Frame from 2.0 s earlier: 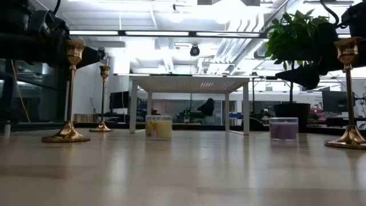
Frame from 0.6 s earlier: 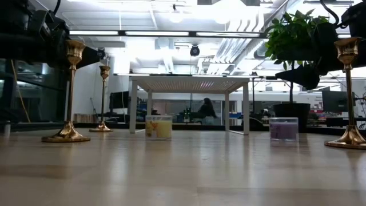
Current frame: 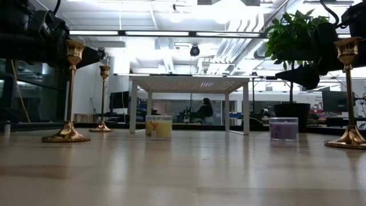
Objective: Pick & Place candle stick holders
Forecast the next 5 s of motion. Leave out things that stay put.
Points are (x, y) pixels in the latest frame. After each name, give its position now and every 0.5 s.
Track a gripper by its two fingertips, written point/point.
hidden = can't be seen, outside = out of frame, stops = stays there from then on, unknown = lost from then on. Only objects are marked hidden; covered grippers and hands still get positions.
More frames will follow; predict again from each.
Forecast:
robot's right gripper: (276, 60)/(275, 77) (276, 60)/(275, 77) (276, 60)/(275, 77) (276, 60)/(275, 77) (276, 60)/(275, 77) (278, 49)/(274, 71) (284, 33)/(276, 57) (293, 25)/(285, 49) (301, 1)/(287, 31) (328, 11)/(314, 45) outside/(344, 49)

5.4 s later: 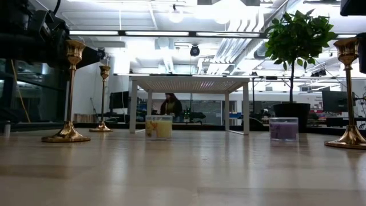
brass candlestick holder: (349, 93) (349, 93) (349, 93) (349, 93) (349, 93) (349, 93) (348, 93) (349, 78) (330, 48) (289, 17) (258, 15)
robot's left gripper: (99, 62)/(97, 57) (99, 62)/(97, 57) (99, 62)/(97, 57) (99, 62)/(97, 57) (99, 62)/(97, 57) (99, 62)/(97, 57) (99, 62)/(97, 57) (99, 62)/(97, 57) (99, 62)/(97, 57) (99, 62)/(97, 57) (102, 51)/(101, 44)
robot's right gripper: outside outside/(347, 81) (361, 52)/(325, 73) (362, 53)/(325, 73) (359, 49)/(328, 69) (355, 51)/(330, 67) (348, 54)/(336, 64) (345, 48)/(337, 58) (323, 10)/(317, 24) outside outside

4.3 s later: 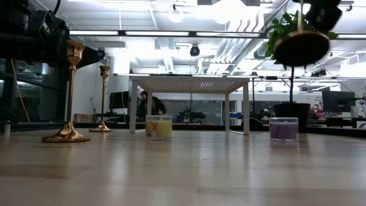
brass candlestick holder: (301, 17) (270, 16) (239, 14) (220, 17) (207, 20) (207, 22) (205, 22) (205, 22) (206, 22) (206, 21) (201, 24)
robot's left gripper: (99, 62)/(97, 57) (101, 61)/(100, 55) (101, 34)/(99, 27) (121, 16)/(120, 9) (172, 10)/(171, 3) (195, 16)/outside (209, 19)/(211, 1) (211, 16)/(212, 7) (211, 12)/(211, 11) (211, 12)/(211, 12) (209, 17)/(209, 17)
robot's right gripper: outside outside outside outside outside outside/(206, 4) outside/(205, 2) outside/(205, 2) outside/(205, 2) outside/(205, 1) outside/(220, 5)

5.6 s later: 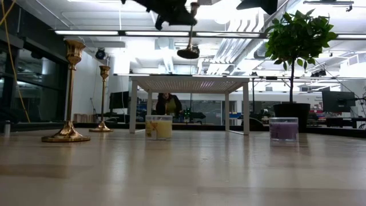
brass candlestick holder: (191, 31) (183, 43) (183, 53) (179, 58) (176, 59) (175, 61) stops
robot's left gripper: (194, 24)/(194, 24) (185, 40)/(185, 40) (186, 45)/(186, 45) (181, 52)/(181, 52) (177, 56)/(177, 56) (176, 59)/(176, 59) (177, 59)/(177, 59) (177, 59)/(179, 59) (176, 58)/(182, 56) (162, 48)/(168, 45) (129, 43)/(133, 39)
robot's right gripper: outside/(236, 9) outside/(238, 11) outside/(240, 12) outside/(240, 12) outside/(240, 12) outside/(239, 11) outside/(239, 11) outside/(239, 11) outside/(240, 11) outside/(241, 13) (240, 0)/(242, 13)

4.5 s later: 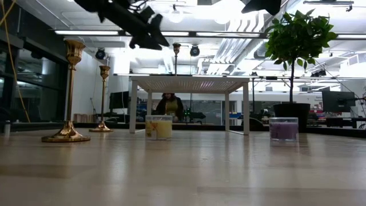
brass candlestick holder: (103, 99) (103, 99) (103, 99) (103, 99) (103, 99) (103, 99) (104, 98) (111, 86) (122, 54) (138, 39) (155, 48)
robot's left gripper: (162, 48)/(168, 45) (129, 43)/(133, 39) (102, 52)/(107, 46) (93, 77)/(98, 73) (101, 86)/(106, 84) (107, 85)/(113, 83) (111, 82)/(112, 82) (117, 68)/(117, 68) (119, 34)/(120, 34) (149, 26)/(149, 25) (163, 37)/(164, 37)

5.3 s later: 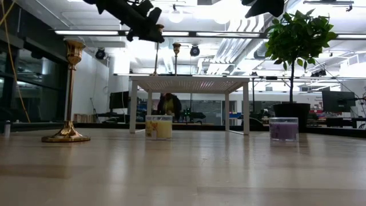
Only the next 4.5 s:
robot's left gripper: (162, 41)/(163, 40) (163, 46)/(164, 45) (165, 47)/(166, 46) (165, 47)/(166, 47) (163, 50)/(167, 48) (161, 47)/(164, 45) (148, 45)/(154, 40) (119, 46)/(125, 35) (94, 41)/(100, 29) (76, 30)/(77, 14)
robot's right gripper: (242, 5)/(244, 17) (243, 6)/(244, 17) (243, 6)/(244, 18) (243, 6)/(244, 18) (243, 6)/(244, 17) (243, 6)/(245, 18) (246, 9)/(248, 21) stops

